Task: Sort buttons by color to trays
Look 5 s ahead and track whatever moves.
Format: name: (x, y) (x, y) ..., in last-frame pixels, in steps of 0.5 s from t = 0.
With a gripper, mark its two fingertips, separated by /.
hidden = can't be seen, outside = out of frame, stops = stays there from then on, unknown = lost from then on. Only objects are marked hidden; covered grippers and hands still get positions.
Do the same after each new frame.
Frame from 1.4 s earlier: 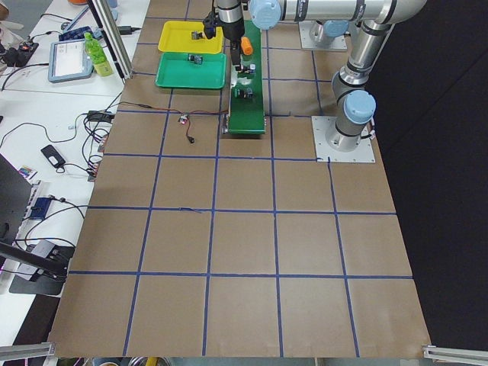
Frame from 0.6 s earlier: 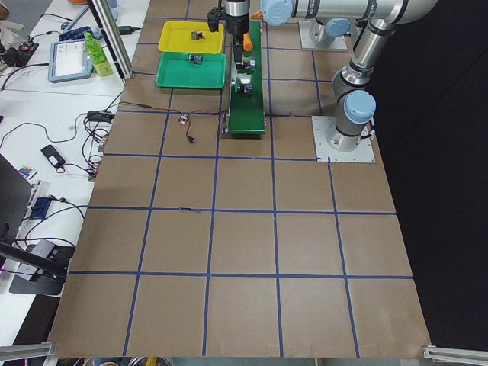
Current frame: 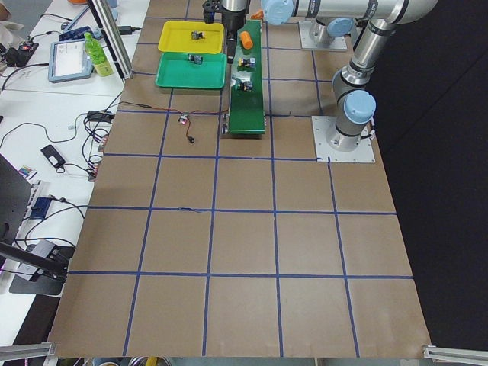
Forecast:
yellow push button: (246, 63) (246, 60) (246, 58) (245, 55) (243, 51) (232, 47) (212, 44) (198, 41) stops
green push button: (244, 85) (244, 83) (244, 80) (244, 77) (244, 75) (244, 73) (244, 70) (244, 67) (244, 65) (244, 62) (244, 60)
orange cylinder: (246, 40) hidden hidden hidden (246, 32) (246, 31) (246, 28) (246, 25) (246, 23) stops
robot's right gripper: (243, 29)/(246, 19) (242, 53)/(243, 42) (247, 62)/(247, 51) (249, 63)/(250, 57) (244, 56)/(245, 51) (218, 34)/(218, 29) (199, 36)/(199, 31) (201, 34)/(201, 22) (223, 11)/outside (240, 10)/(241, 1) (243, 32)/(245, 22)

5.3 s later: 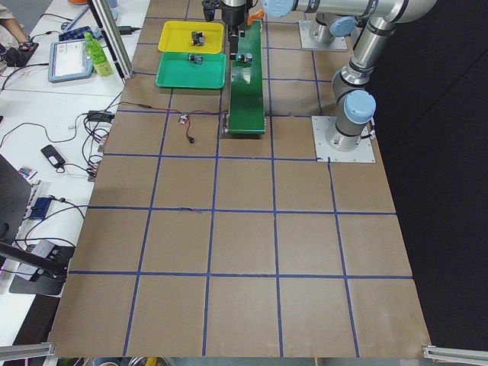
green push button: (244, 58) (244, 55) (244, 52) (238, 46) (233, 39) (227, 33) (203, 38) (186, 44) (185, 53) (185, 61) (185, 63)
robot's right gripper: (243, 38)/(246, 29) (243, 43)/(246, 33) (244, 47)/(247, 38) (245, 55)/(248, 44) (247, 55)/(248, 50) (230, 42)/(232, 37) (194, 45)/(196, 40) (187, 53)/(190, 46) (197, 35)/(202, 25) (224, 9)/outside outside

